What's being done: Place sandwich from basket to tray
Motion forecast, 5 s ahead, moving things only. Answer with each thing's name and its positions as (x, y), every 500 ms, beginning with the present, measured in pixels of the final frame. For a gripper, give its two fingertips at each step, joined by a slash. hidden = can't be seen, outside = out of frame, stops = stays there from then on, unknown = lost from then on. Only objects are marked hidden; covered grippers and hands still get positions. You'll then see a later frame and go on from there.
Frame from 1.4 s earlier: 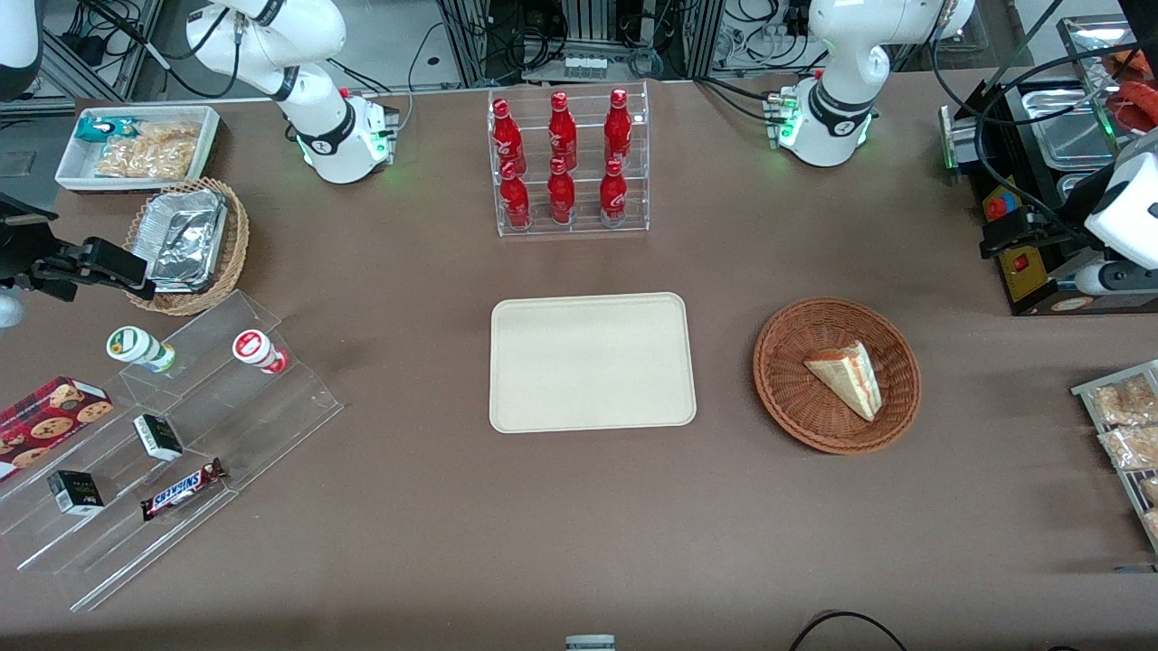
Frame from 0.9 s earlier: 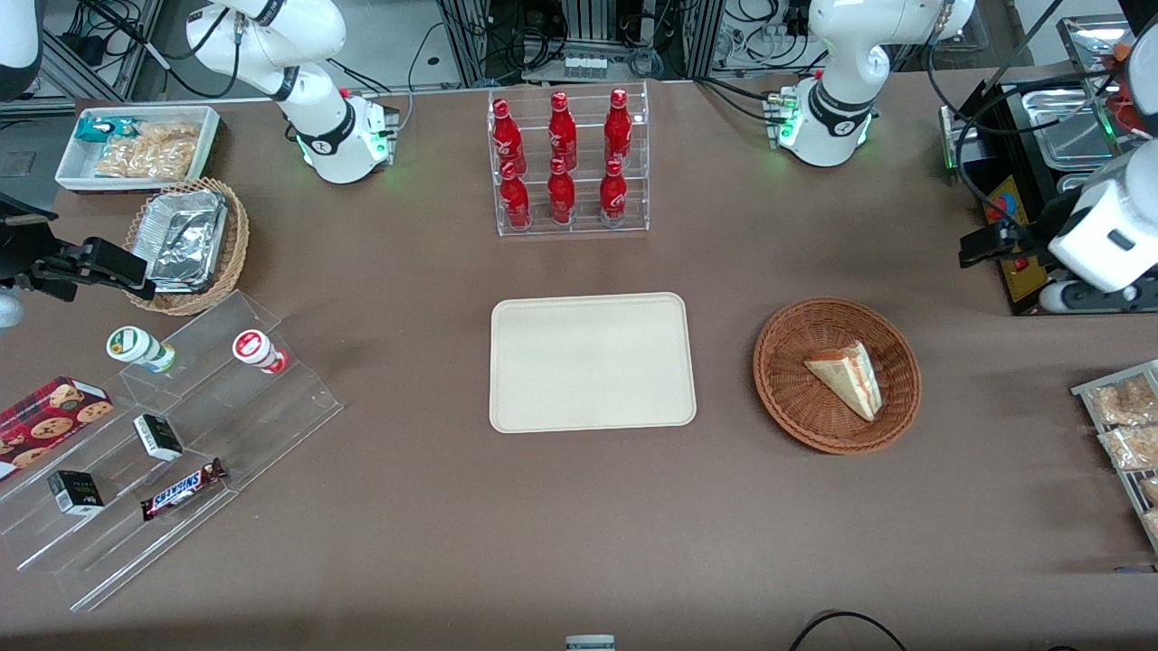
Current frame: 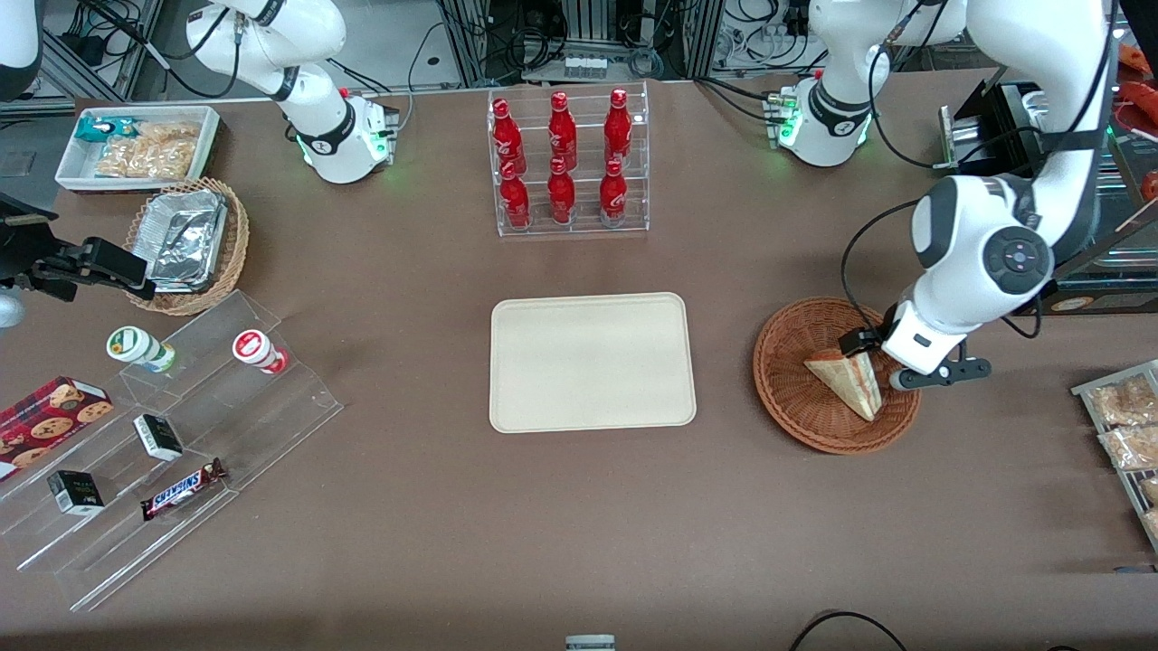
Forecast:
triangular sandwich: (847, 378) (847, 378) (847, 378) (847, 378) (854, 358) (776, 369) (666, 374) (613, 360) (595, 353) stops
gripper: (848, 354)/(899, 344) (842, 367)/(875, 334) (837, 379)/(864, 343) (837, 376)/(852, 355) (854, 343)/(861, 339) (777, 353)/(786, 352) (665, 350)/(673, 348) (607, 334)/(615, 333) (592, 329)/(599, 328) (589, 333)/(607, 329) (578, 330)/(627, 316)

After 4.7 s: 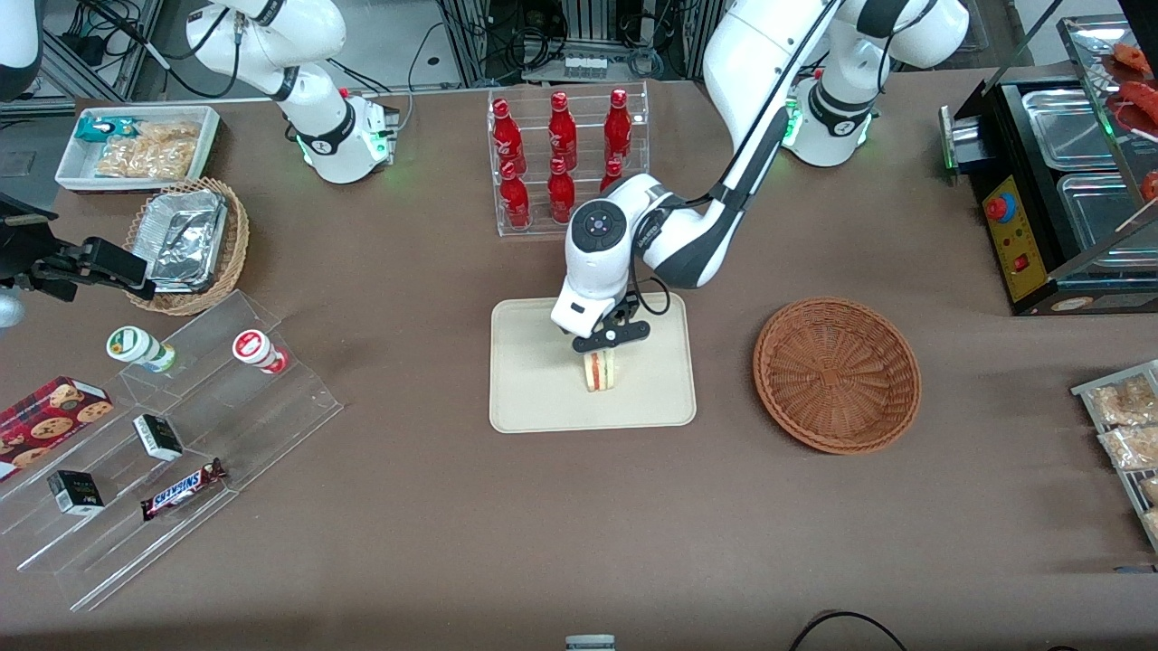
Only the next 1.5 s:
gripper: (580, 334)/(612, 326) (606, 329)/(656, 308) (705, 336)/(759, 313) (813, 303)/(874, 287)

